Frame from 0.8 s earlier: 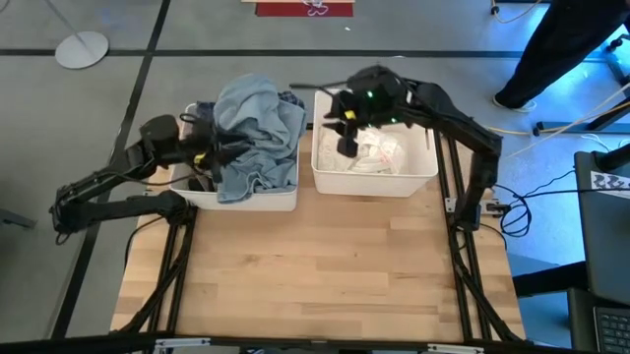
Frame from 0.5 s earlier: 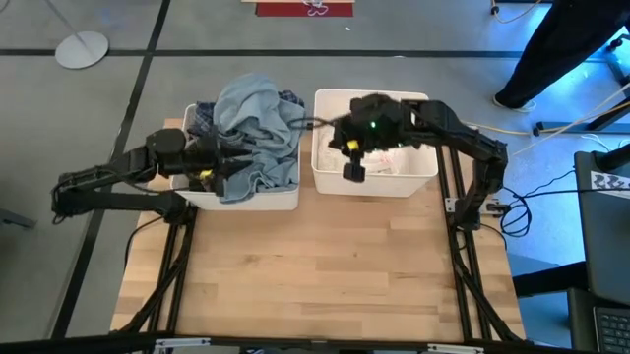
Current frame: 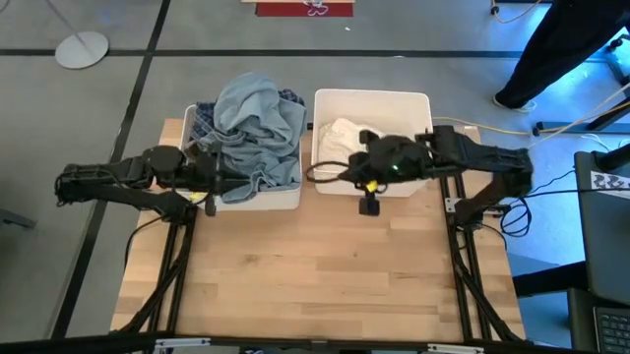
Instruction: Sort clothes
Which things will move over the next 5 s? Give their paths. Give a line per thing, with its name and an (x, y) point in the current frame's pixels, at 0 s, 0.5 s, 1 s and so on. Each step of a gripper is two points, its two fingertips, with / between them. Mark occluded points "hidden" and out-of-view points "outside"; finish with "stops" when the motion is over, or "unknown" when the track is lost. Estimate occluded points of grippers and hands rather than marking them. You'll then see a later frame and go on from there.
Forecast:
white bin of colored clothes: (239, 156) (239, 156) (239, 156) (239, 156) (240, 153) (242, 151) (241, 147) stops
robot's left gripper: (251, 180)/(251, 183) (240, 224)/(240, 225) (243, 223)/(243, 223) (237, 228)/(237, 228) (221, 238)/(221, 238) (238, 240)/(238, 240) (252, 214)/(252, 214) (252, 212)/(252, 212) stops
robot's right gripper: (339, 176)/(339, 176) (367, 199)/(367, 198) (379, 203)/(379, 202) (377, 205)/(377, 205) (377, 203)/(377, 202) (377, 203)/(377, 202) (379, 208)/(379, 208) (381, 212)/(381, 211) (390, 206)/(390, 205) stops

